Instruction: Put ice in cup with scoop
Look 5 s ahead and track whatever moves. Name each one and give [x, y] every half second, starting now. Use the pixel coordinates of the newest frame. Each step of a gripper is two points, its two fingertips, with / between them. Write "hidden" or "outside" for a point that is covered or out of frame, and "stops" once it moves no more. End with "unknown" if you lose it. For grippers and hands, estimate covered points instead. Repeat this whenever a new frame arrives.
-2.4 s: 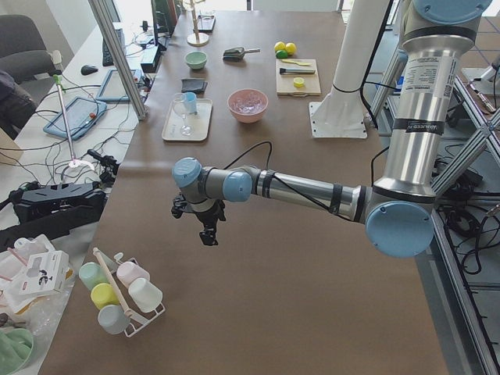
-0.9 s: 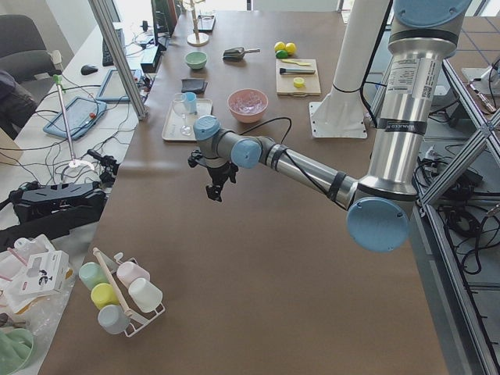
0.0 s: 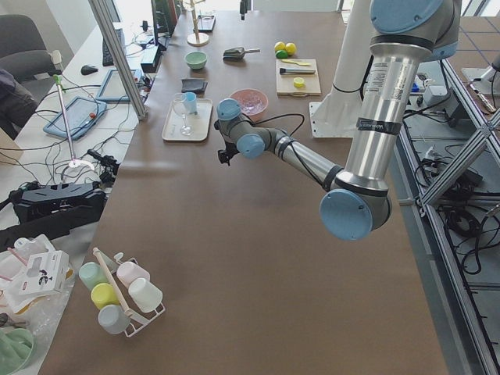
metal scoop: [237, 54] [237, 54] [237, 54] [237, 54] [237, 54] [237, 54] [237, 53] [237, 53] [237, 52] [237, 48] [238, 43]
left gripper: [221, 162]/[230, 166] [227, 155]/[234, 158] [233, 147]/[239, 150] [237, 140]/[243, 143] [239, 134]/[244, 136] [241, 128]/[246, 130] [241, 123]/[245, 126] [241, 120]/[244, 124] [241, 118]/[243, 123] stops
right gripper: [243, 20]/[243, 17] [245, 31]/[245, 27] [246, 41]/[246, 37] [248, 49]/[248, 45] [251, 51]/[251, 47] [253, 52]/[253, 49] [255, 53]/[255, 49] [256, 53]/[256, 49] [257, 52]/[257, 49] [257, 47]/[257, 44] [258, 39]/[256, 36]

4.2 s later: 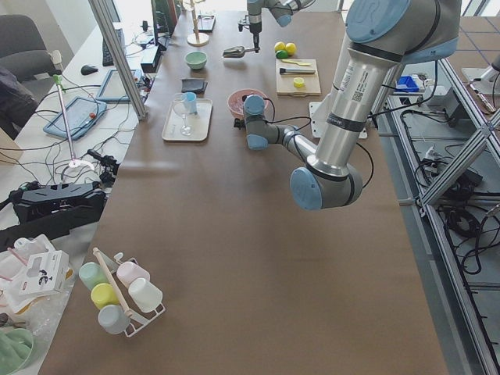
metal scoop: [237, 52] [237, 46] [238, 41] [240, 39] [244, 49] [248, 58] [250, 67] [248, 72] [246, 77] [246, 81] [247, 82]
right gripper: [257, 52]/[257, 49] [258, 44]/[256, 41] [258, 36]/[256, 33] [259, 31]/[256, 29] [260, 37]/[256, 35] [261, 43]/[257, 42] [261, 48]/[257, 48] [260, 53]/[256, 53] [258, 58]/[254, 58] [256, 63]/[252, 62] [256, 65]/[252, 64]

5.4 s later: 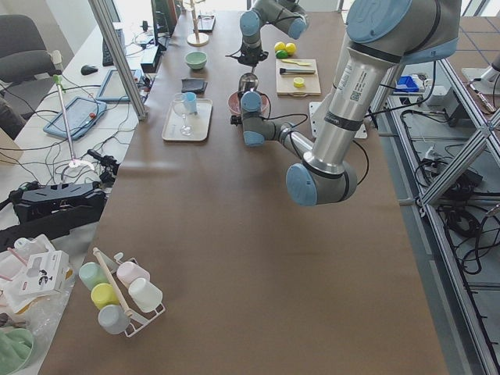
metal scoop: [248, 83] [248, 82] [247, 82] [246, 83] [245, 86] [244, 89] [243, 92] [243, 95] [242, 99] stops
right gripper: [255, 67]/[252, 66] [254, 68]/[250, 67] [252, 68]/[248, 68] [250, 70]/[246, 70] [249, 72]/[245, 72] [249, 74]/[245, 74] [248, 77]/[244, 77] [248, 80]/[244, 79] [248, 82]/[244, 82] [247, 85]/[243, 85] [247, 88]/[243, 87]

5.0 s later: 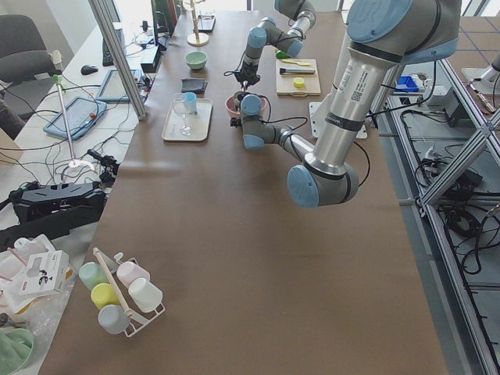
metal scoop: [242, 101] [242, 101] [243, 101] [243, 100] [245, 88] [241, 73] [228, 56] [215, 60] [202, 65] [191, 69] [192, 72]
left gripper: [238, 116]/[239, 121] [238, 116]/[239, 121] [238, 116]/[239, 122] [237, 116]/[238, 122] [237, 116]/[238, 122] [237, 118]/[238, 123] [235, 121]/[237, 127] [230, 124]/[233, 128] [226, 126]/[229, 130] [221, 129]/[225, 133] [212, 138]/[218, 141]
right gripper: [247, 88]/[243, 87] [247, 89]/[243, 89] [248, 90]/[244, 90] [249, 91]/[245, 90] [252, 79]/[248, 78] [252, 65]/[248, 63] [246, 49]/[243, 47] [235, 51]/[231, 49] [223, 54]/[219, 51] [212, 56]/[208, 53] [209, 59]/[205, 57]

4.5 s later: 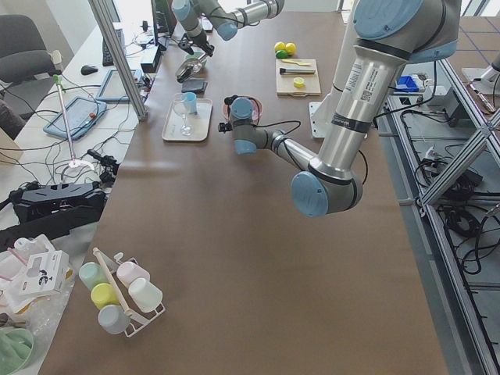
metal scoop: [191, 69] [192, 72] [193, 75] [194, 77] [194, 78] [194, 78] [195, 75] [195, 71] [196, 66] [209, 52] [224, 36]
left gripper: [221, 129]/[226, 132] [213, 137]/[219, 140] [205, 146]/[212, 148] [199, 161]/[207, 164] [199, 195]/[209, 197] [199, 228]/[210, 230] [200, 248]/[211, 249] [200, 258]/[212, 259] [201, 268]/[213, 269] [201, 273]/[214, 274] [201, 278]/[214, 279]
right gripper: [212, 55]/[208, 53] [209, 59]/[205, 57] [207, 62]/[203, 61] [205, 65]/[201, 63] [204, 65]/[200, 63] [203, 65]/[199, 63] [204, 62]/[200, 61] [206, 58]/[202, 56] [208, 53]/[204, 51] [224, 43]/[221, 41] [242, 32]/[241, 30]

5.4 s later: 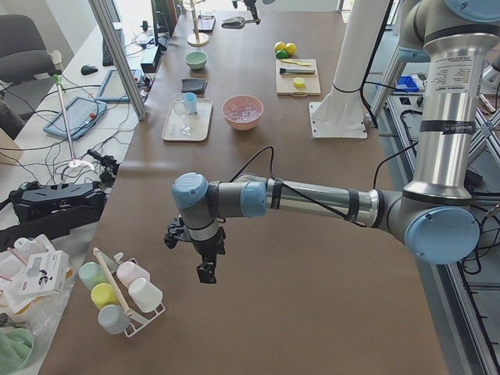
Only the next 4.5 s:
metal scoop: [236, 23] [235, 26] [234, 28] [234, 31] [235, 33] [236, 35] stops
right gripper: [258, 23]/[257, 20] [256, 27]/[256, 24] [255, 31]/[254, 28] [254, 34]/[254, 30] [254, 34]/[253, 30] [251, 32]/[251, 29] [249, 31]/[248, 27] [245, 17]/[244, 14] outside outside

